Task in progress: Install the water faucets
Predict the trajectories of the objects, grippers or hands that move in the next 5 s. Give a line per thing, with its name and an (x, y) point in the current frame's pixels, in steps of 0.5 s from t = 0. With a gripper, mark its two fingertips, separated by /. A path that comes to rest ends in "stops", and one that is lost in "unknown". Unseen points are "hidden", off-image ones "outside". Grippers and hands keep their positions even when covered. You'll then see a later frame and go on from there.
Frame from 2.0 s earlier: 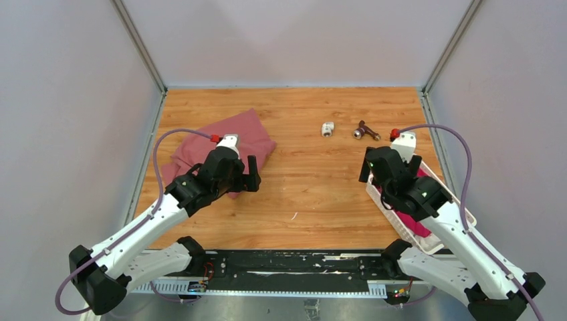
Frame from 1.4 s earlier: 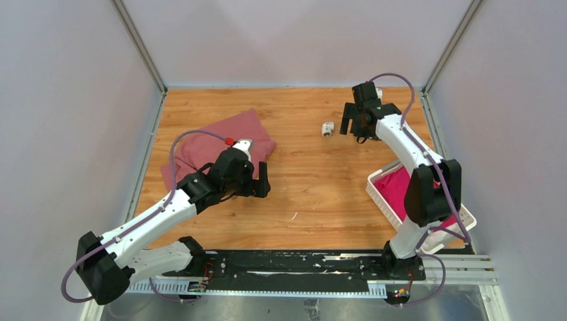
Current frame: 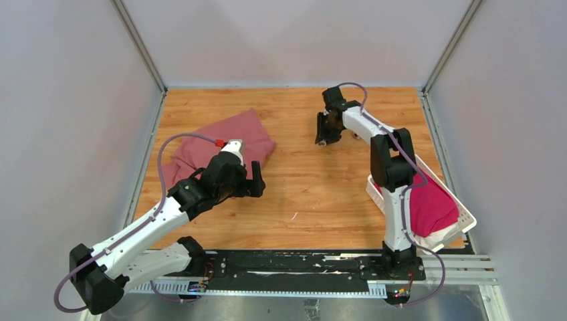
white pipe elbow fitting: (322, 139) (301, 185) (300, 186) (300, 186) (300, 186) (300, 187) (295, 193) (283, 207) (276, 215) stops
brown faucet: (366, 131) (366, 131) hidden hidden hidden (350, 147) (315, 184) (312, 185) (309, 191) (309, 186) (309, 185)
robot's left gripper: (239, 182)/(264, 183) (235, 179)/(261, 181) (229, 176)/(255, 178) (227, 178)/(254, 181) (227, 179)/(253, 182) (228, 180)/(255, 183) (241, 176)/(267, 179) (263, 183)/(285, 188) (276, 196)/(288, 191) (290, 194)/(297, 188) (294, 192)/(299, 189)
robot's right gripper: (316, 143)/(324, 144) (294, 194)/(305, 191) (314, 158)/(336, 158) (348, 134)/(365, 144) (353, 132)/(366, 141) (339, 147)/(347, 150) (315, 206)/(323, 203) (313, 191)/(321, 187) (308, 207)/(314, 201) (305, 203)/(311, 196) (305, 203)/(311, 196)

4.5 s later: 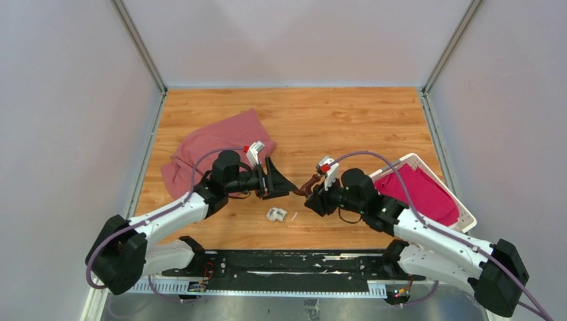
brown faucet: (309, 186) (309, 185) (309, 185) (308, 185) (298, 181) hidden hidden (330, 179) (322, 179) (313, 179) (312, 178)
robot's left gripper: (289, 193)/(296, 187) (293, 193)/(298, 189) (298, 191)/(301, 189) (298, 191)/(300, 189) (293, 186)/(296, 184) (290, 188)/(293, 185) (283, 188)/(298, 173) (277, 171)/(288, 162) (287, 187)/(296, 176) (296, 185)/(302, 168) (301, 175)/(302, 168)
robot's right gripper: (305, 203)/(311, 196) (305, 202)/(311, 196) (305, 202)/(311, 196) (304, 202)/(322, 186) (302, 205)/(319, 182) (296, 189)/(304, 179) (300, 184)/(307, 178) (323, 187)/(331, 181) (310, 194)/(315, 188) (306, 187)/(310, 181) (304, 184)/(308, 179)

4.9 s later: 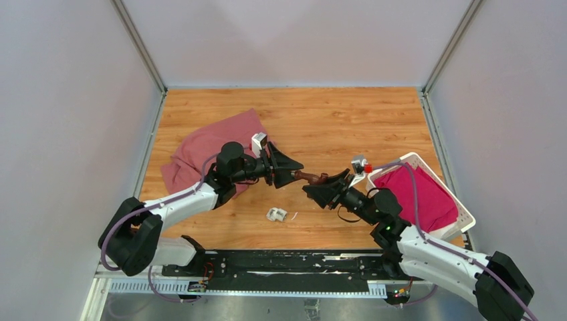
brown faucet: (312, 178) (312, 178) (312, 178) (316, 177) (338, 177) (342, 185) stops
robot's left gripper: (301, 176)/(303, 166) (302, 174)/(303, 169) (302, 177)/(303, 171) (302, 177)/(303, 172) (280, 178)/(292, 169) (254, 206)/(272, 213) (264, 216)/(278, 225) (266, 209)/(278, 216) (268, 210)/(277, 215) (270, 207)/(280, 212) (273, 197)/(293, 204)
robot's right gripper: (304, 185)/(308, 180) (300, 188)/(312, 176) (298, 180)/(311, 171) (297, 180)/(302, 176) (329, 177)/(337, 174) (335, 187)/(344, 184) stops

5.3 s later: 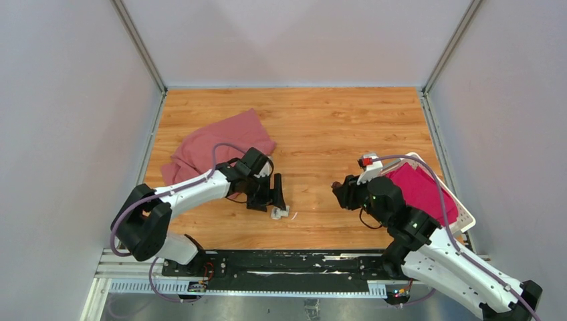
white pipe elbow fitting: (280, 212) (280, 212) (277, 197) hidden hidden hidden hidden (267, 188) (271, 188) (275, 188) (276, 187)
robot's left gripper: (267, 210)/(285, 207) (271, 217)/(284, 214) (274, 212)/(279, 211) (255, 181)/(263, 183) (252, 183)/(257, 186) (255, 186)/(262, 191) (256, 179)/(272, 192) (256, 182)/(273, 199) (265, 189)/(278, 202) (265, 182)/(286, 191) (264, 183)/(285, 188)

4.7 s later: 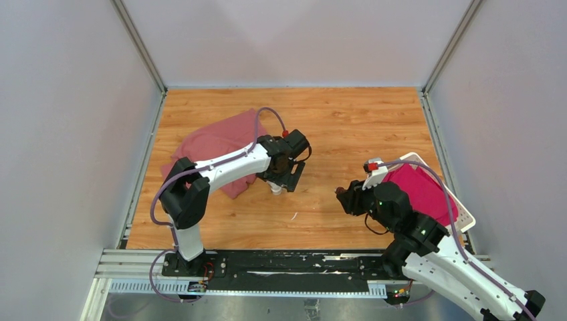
white pipe elbow fitting: (276, 187) (276, 187) (276, 187) (276, 187) (276, 187) (276, 182) (283, 178) (290, 183) (269, 189) hidden (266, 190)
robot's left gripper: (266, 180)/(288, 188) (262, 187)/(282, 186) (268, 190)/(283, 186) (271, 191)/(281, 188) (269, 188)/(282, 185) (270, 185)/(279, 184) (288, 174)/(295, 174) (292, 183)/(297, 183) (260, 188)/(269, 189) (260, 189)/(272, 191) (259, 183)/(273, 186)
robot's right gripper: (338, 194)/(347, 191) (338, 194)/(346, 192) (337, 195)/(345, 193) (337, 195)/(345, 193) (336, 196)/(344, 193) (335, 197)/(343, 194) (330, 197)/(337, 192) (331, 182)/(339, 176) (337, 193)/(346, 189) (336, 193)/(345, 190) (333, 197)/(342, 193)

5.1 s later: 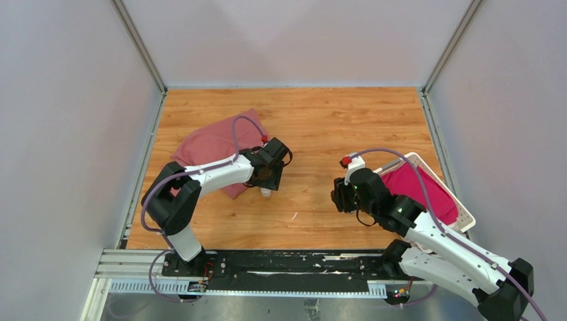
white pipe elbow fitting: (266, 190) (265, 190) (274, 186) (286, 183) (285, 186) (285, 193) (286, 200) (287, 207) (287, 210) stops
brown faucet: (338, 194) (337, 195) (330, 194) (322, 192) (314, 205) (310, 219) (309, 225) (308, 230) stops
robot's left gripper: (260, 183)/(273, 186) (261, 188)/(270, 190) (282, 166)/(289, 166) (290, 183)/(294, 180) (286, 190)/(289, 187) (287, 199)/(289, 196) (287, 211)/(289, 210) (288, 213)/(289, 212) (288, 216)/(289, 215) stops
robot's right gripper: (333, 197)/(342, 193) (333, 197)/(342, 193) (324, 198)/(332, 192) (315, 185)/(321, 177) (304, 201)/(305, 199) (296, 216)/(297, 215) (295, 221)/(297, 220) stops

